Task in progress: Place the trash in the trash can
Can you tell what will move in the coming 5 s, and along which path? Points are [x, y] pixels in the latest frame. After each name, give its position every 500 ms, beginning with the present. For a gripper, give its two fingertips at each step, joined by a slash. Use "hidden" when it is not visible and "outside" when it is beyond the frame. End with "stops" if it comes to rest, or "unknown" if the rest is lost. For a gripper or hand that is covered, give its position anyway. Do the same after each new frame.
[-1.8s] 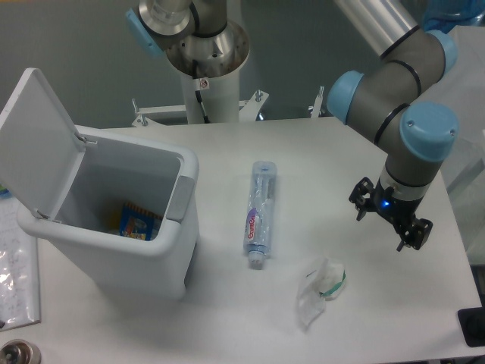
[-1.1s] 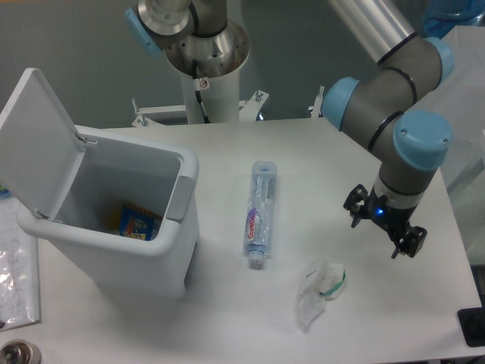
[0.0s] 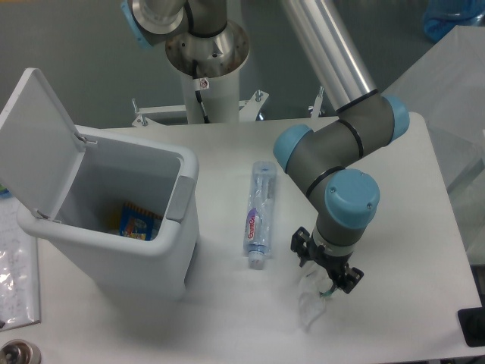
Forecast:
crumpled white plastic wrapper: [320, 291] [320, 297] [316, 295] [287, 276] [221, 230] [162, 190] [138, 191] [137, 208] [135, 224] stops
gripper: [335, 288]/[302, 261] [316, 278]/[312, 274] [317, 273]/[317, 273] [280, 255]/[280, 255] [208, 197]/[208, 197] [144, 150]/[144, 150] [140, 172]/[101, 138] [196, 188]/[147, 155] [321, 239]/[269, 215] [342, 264]/[296, 248] [326, 265]/[283, 250]

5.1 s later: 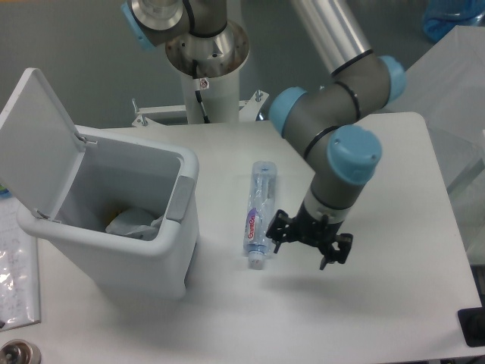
clear plastic bottle: [260, 213] [260, 213] hidden [271, 215] [271, 215] [287, 253] [291, 265] [245, 238] [180, 202] [139, 189] [125, 196]
gripper: [322, 264]/[280, 249] [291, 262]/[252, 246] [279, 265]/[241, 251] [267, 265]/[247, 257] [257, 263]/[255, 263] [275, 301]/[274, 300] [294, 310]/[293, 310] [240, 269]/[239, 268] [153, 198]/[152, 197] [101, 185]/[99, 184] [96, 209]/[79, 190]

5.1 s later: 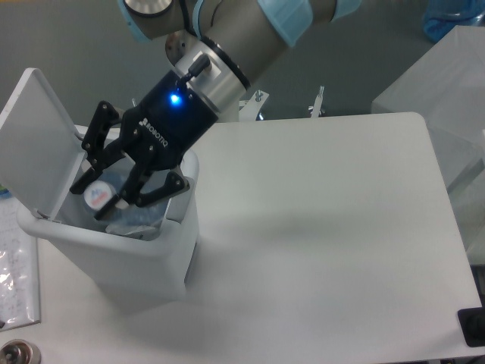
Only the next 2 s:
clear plastic bottle: [124, 199] [117, 217] stops
gripper: [103, 216]/[79, 190] [151, 229]/[104, 181] [257, 233]/[202, 194] [359, 256]/[304, 230] [410, 247]/[359, 226]

